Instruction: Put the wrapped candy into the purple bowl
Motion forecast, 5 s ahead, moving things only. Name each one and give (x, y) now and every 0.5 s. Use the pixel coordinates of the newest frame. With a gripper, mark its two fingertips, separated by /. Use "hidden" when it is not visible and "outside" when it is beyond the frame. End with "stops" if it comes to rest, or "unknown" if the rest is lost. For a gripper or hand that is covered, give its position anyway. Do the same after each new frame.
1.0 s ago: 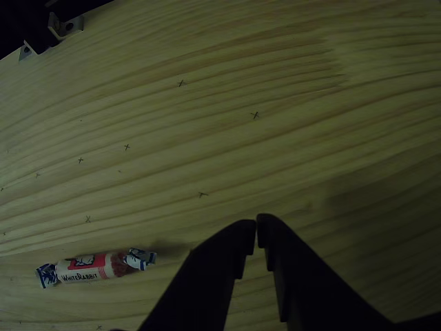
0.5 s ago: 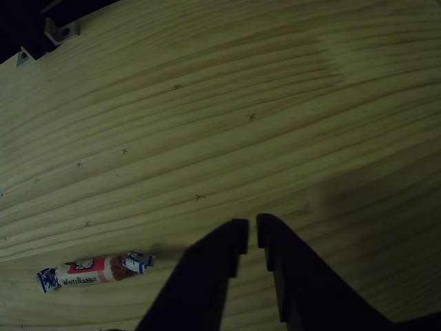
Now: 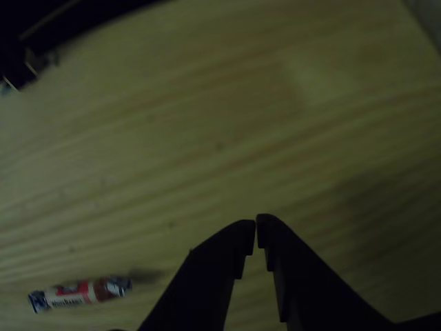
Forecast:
White Rabbit wrapped candy: (80, 293) (90, 316) (117, 218) (154, 139) (222, 168) (211, 173) (195, 188) (212, 205) (222, 204) (231, 204) (236, 203)
black robot gripper: (254, 222)/(258, 217) (254, 222)/(258, 217) (251, 222)/(258, 217) (242, 221)/(258, 217) (175, 218)/(258, 217) (165, 218)/(258, 217) (162, 218)/(258, 217) (161, 218)/(258, 217) (182, 218)/(259, 217) (204, 218)/(259, 217) (217, 219)/(260, 217)

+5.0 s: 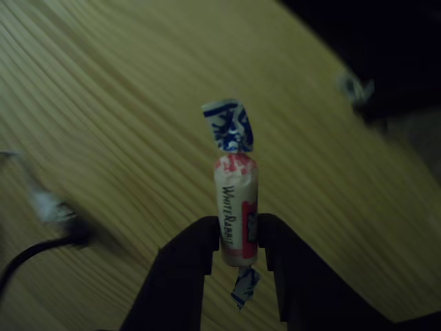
White Rabbit wrapped candy: (236, 203) (236, 203) (236, 203) (236, 203) (221, 193) (196, 176) (176, 163) hidden hidden hidden hidden
black robot gripper: (217, 219)/(260, 217) (217, 219)/(260, 217) (217, 219)/(260, 217) (217, 219)/(260, 217) (226, 219)/(259, 217) (241, 221)/(259, 217) (254, 222)/(258, 217) stops

